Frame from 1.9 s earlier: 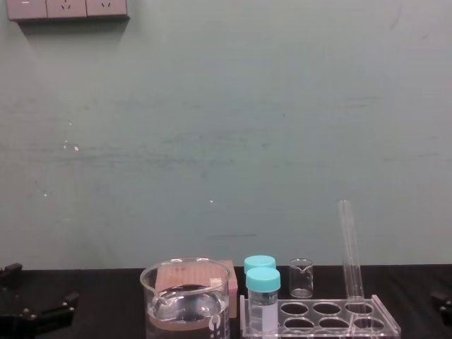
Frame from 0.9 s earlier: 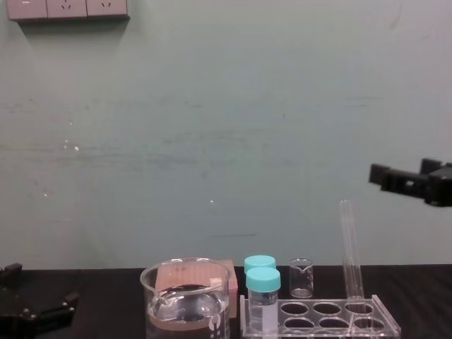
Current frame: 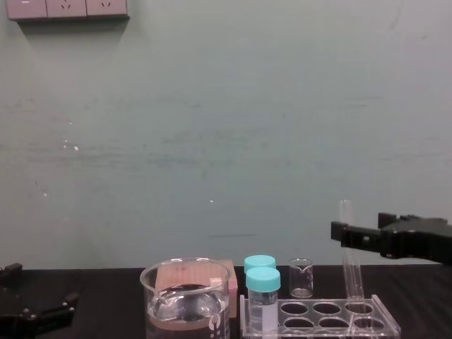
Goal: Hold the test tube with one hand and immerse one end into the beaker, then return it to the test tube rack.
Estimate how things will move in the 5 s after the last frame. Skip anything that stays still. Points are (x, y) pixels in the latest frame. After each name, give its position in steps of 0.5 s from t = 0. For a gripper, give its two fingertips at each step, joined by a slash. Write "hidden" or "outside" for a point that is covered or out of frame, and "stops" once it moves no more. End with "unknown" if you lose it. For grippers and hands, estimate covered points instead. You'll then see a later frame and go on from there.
glass test tube: (354, 281) (354, 281) (354, 281) (354, 281) (354, 281) (354, 281) (355, 277) (354, 256) (353, 216) (361, 130) (368, 106)
right gripper: (336, 231)/(383, 221) (329, 240)/(375, 230) (321, 250)/(367, 239) (321, 249)/(365, 237) (330, 247)/(357, 240) (337, 245)/(352, 242) (338, 242)/(352, 238) (338, 220)/(353, 216) (340, 182)/(354, 177) (350, 96)/(366, 92) (357, 71)/(373, 68)

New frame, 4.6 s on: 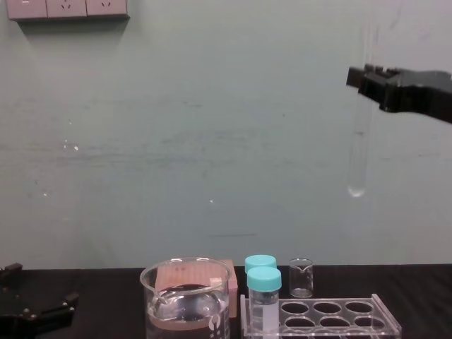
glass test tube: (363, 110) (369, 105) (365, 109) (364, 112) (364, 115) (365, 117) (360, 119) (277, 112) (199, 138) (182, 188) (181, 218)
right gripper: (352, 77)/(369, 73) (358, 70)/(374, 66) (355, 74)/(371, 71) (354, 78)/(370, 74) (353, 81)/(370, 76) (354, 83)/(370, 79) (350, 84)/(366, 80) (268, 77)/(284, 73) (185, 99)/(200, 94) (167, 151)/(182, 145) (165, 181)/(179, 175)

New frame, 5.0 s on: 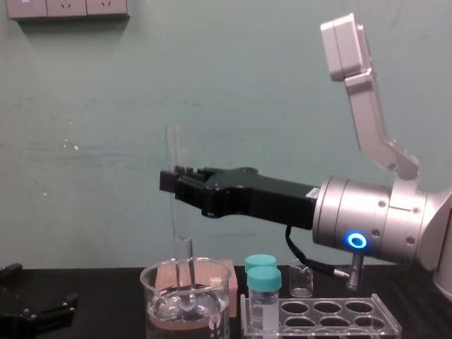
glass test tube: (181, 218) (185, 239) (188, 247) (189, 252) stops
right gripper: (165, 181)/(179, 175) (169, 198)/(183, 192) (172, 208)/(185, 202) (173, 213)/(187, 207) stops

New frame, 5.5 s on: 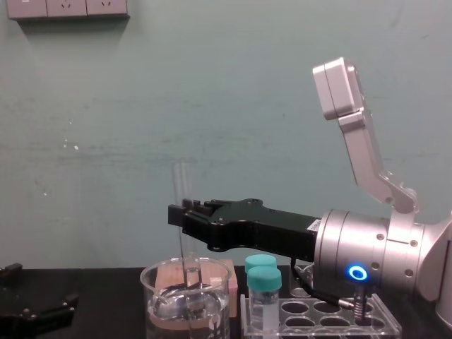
glass test tube: (189, 254) (190, 253) (191, 248) (192, 179) (253, 107) (339, 122) (370, 187) (372, 210) (364, 217) (358, 225) (359, 234)
right gripper: (173, 215)/(187, 208) (174, 214)/(188, 208) (175, 210)/(189, 203) (177, 141)/(193, 136) (242, 68)/(258, 63) (328, 87)/(344, 82) (355, 153)/(372, 147) (358, 176)/(374, 170) (348, 184)/(364, 178) (343, 191)/(358, 186) (344, 200)/(358, 194)

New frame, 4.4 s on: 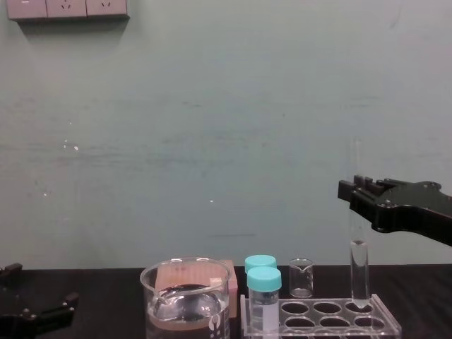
glass test tube: (358, 224) (358, 231) (362, 246) (362, 254) (362, 261) (362, 269) (360, 272) (358, 276) (356, 278) (352, 281) (348, 283)
right gripper: (343, 190)/(358, 184) (343, 197)/(357, 191) (347, 211)/(362, 205) (347, 219)/(362, 213) (347, 227)/(362, 220) (347, 234)/(362, 228) (345, 238)/(360, 231) (343, 242)/(357, 235) (339, 243)/(358, 234) (332, 240)/(365, 227) (326, 238)/(371, 220)

